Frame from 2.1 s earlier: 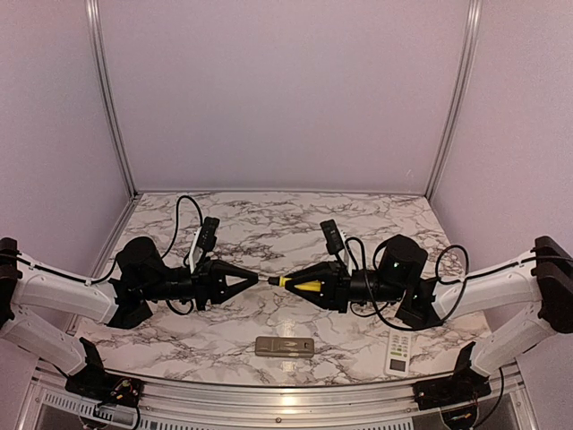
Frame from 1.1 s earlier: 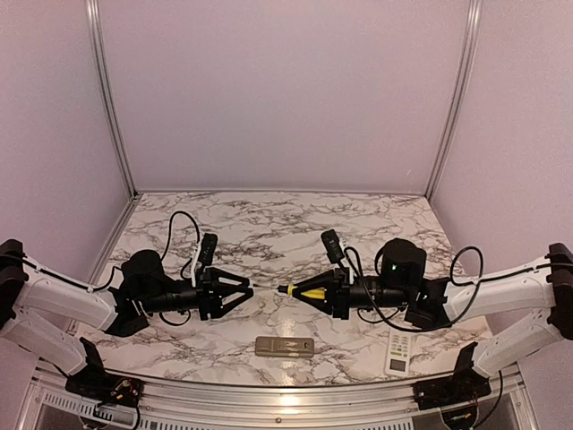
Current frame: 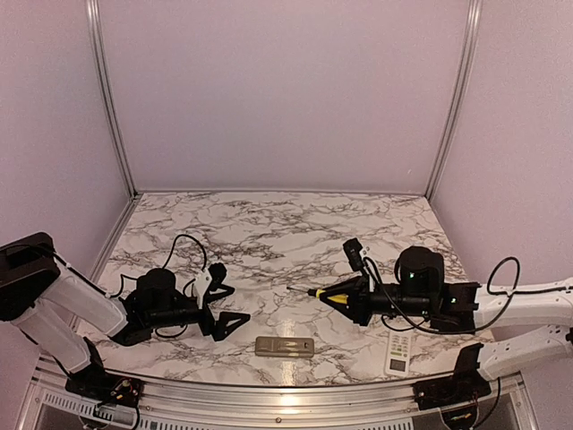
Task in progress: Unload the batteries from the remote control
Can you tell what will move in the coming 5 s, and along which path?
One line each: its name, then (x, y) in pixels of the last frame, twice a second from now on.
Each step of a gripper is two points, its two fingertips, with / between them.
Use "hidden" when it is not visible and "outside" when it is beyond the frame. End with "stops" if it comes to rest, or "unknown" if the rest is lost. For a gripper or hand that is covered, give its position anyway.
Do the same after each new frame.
yellow-handled screwdriver: (325, 296) (333, 300) (338, 299) (338, 301) (337, 304) (337, 305) (337, 305) (337, 303) (336, 302) (336, 302) (339, 307)
robot's left gripper: (233, 291)/(249, 317) (250, 301)/(259, 333) (260, 319)/(262, 351) (263, 331)/(263, 361) (265, 336)/(266, 356) (267, 338)/(270, 357) (266, 332)/(271, 358) (259, 311)/(271, 347) (262, 280)/(283, 310) (259, 291)/(275, 324) (264, 319)/(269, 352)
robot's right gripper: (321, 297)/(323, 294) (329, 302)/(332, 299) (334, 301)/(337, 298) (335, 303)/(337, 300) (333, 304)/(336, 302) (333, 305)/(336, 302) (333, 305)/(336, 302) (334, 304)/(336, 301) (331, 303)/(334, 300) (332, 304)/(335, 301) (335, 310)/(338, 307)

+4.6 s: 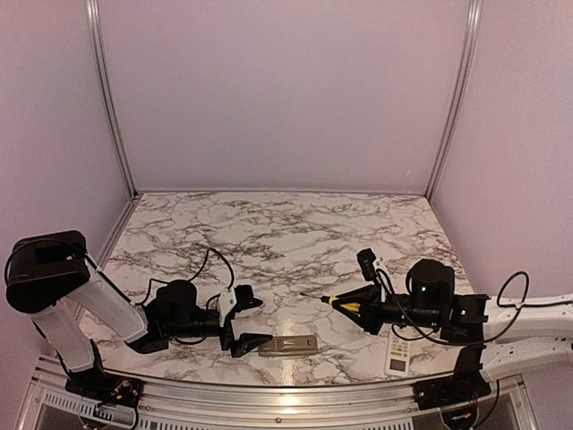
yellow-handled screwdriver: (337, 303) (339, 309) (341, 308) (341, 308) (340, 309) (341, 303) (345, 303) (334, 302) (326, 312) (321, 314) (316, 316)
grey-brown remote control: (287, 345) (287, 345) (287, 345) (288, 343) (281, 338) (277, 324) (270, 325) stops
grey-brown battery cover: (298, 343) (298, 343) (298, 343) (299, 341) (291, 335) (287, 321) (280, 322) stops
robot's left gripper: (261, 303)/(271, 337) (267, 322)/(271, 354) (274, 333)/(276, 357) (276, 334)/(277, 354) (268, 329)/(271, 349) (264, 317)/(269, 338) (256, 318)/(262, 338) stops
robot's right gripper: (333, 304)/(336, 301) (336, 310)/(339, 307) (338, 310)/(340, 307) (337, 311)/(340, 308) (337, 310)/(340, 307) (339, 304)/(342, 302) (344, 303)/(347, 302) (329, 304)/(333, 302) (323, 313)/(327, 311) (317, 316)/(321, 314) (313, 317)/(317, 315)

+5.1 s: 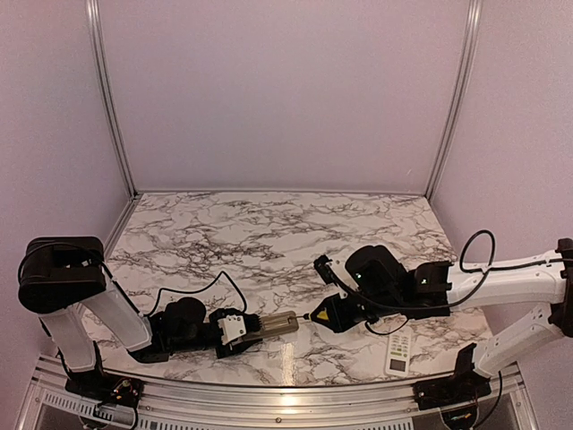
yellow-handled screwdriver: (314, 316) (326, 315) (342, 313) (338, 317) (338, 322) (338, 322) (338, 322) (338, 322) (338, 322) (338, 322) hidden
robot's right gripper: (312, 317)/(316, 315) (316, 313)/(320, 311) (339, 309)/(344, 307) (336, 315)/(342, 313) (328, 319)/(338, 316) (322, 304)/(346, 295) (309, 295)/(338, 284) (294, 307)/(316, 297) (284, 314)/(305, 305) (280, 319)/(300, 310) (279, 329)/(297, 320)

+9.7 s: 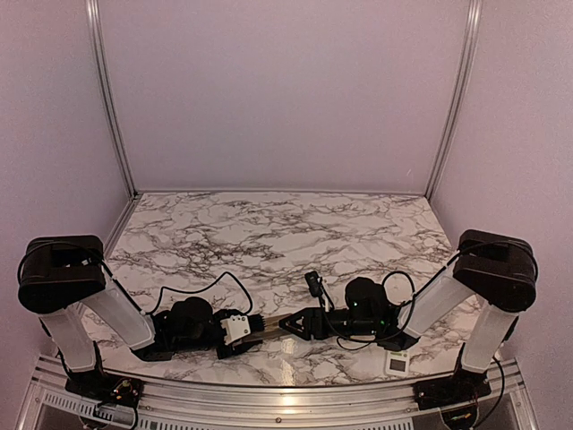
grey-brown battery cover: (281, 324) (281, 324) (281, 324) (281, 324) (281, 324) (281, 324) (280, 325) (279, 325) (279, 330) (283, 346) (288, 361)
robot's right gripper: (280, 324)/(290, 323) (280, 325)/(290, 324) (280, 325)/(290, 324) (280, 325)/(290, 324) (280, 326)/(290, 324) (280, 327)/(289, 324) (279, 327)/(289, 324) (277, 328)/(286, 324) (273, 338)/(282, 333) (279, 345)/(288, 338) (292, 331)/(305, 321)

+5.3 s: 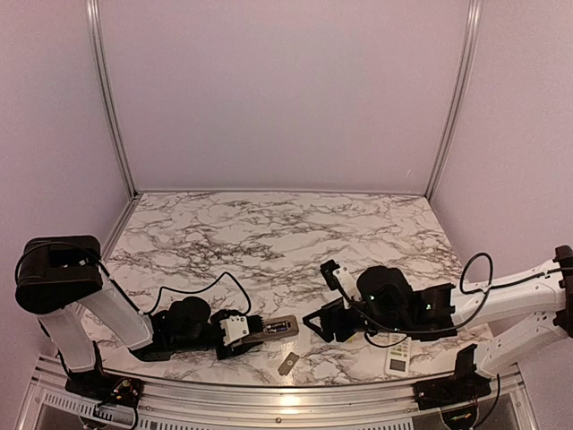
yellow-handled screwdriver: (338, 322) hidden hidden hidden (338, 322) (331, 312) (318, 304) (292, 333) (284, 349) (278, 348) (277, 348)
robot's left gripper: (256, 322)/(261, 342) (259, 323)/(264, 344) (262, 323)/(267, 344) (262, 318)/(268, 349) (255, 311)/(263, 342) (252, 307)/(259, 338) (250, 306)/(253, 334) (254, 321)/(252, 342) (261, 332)/(258, 346) (262, 337)/(259, 347) (260, 344)/(260, 345)
robot's right gripper: (304, 320)/(322, 310) (316, 320)/(341, 309) (324, 332)/(346, 321) (329, 334)/(348, 325) (339, 332)/(348, 327) (340, 324)/(345, 322) (326, 317)/(330, 313) (307, 349)/(309, 344) (301, 361)/(302, 355) (295, 359)/(296, 354) (294, 360)/(295, 355)

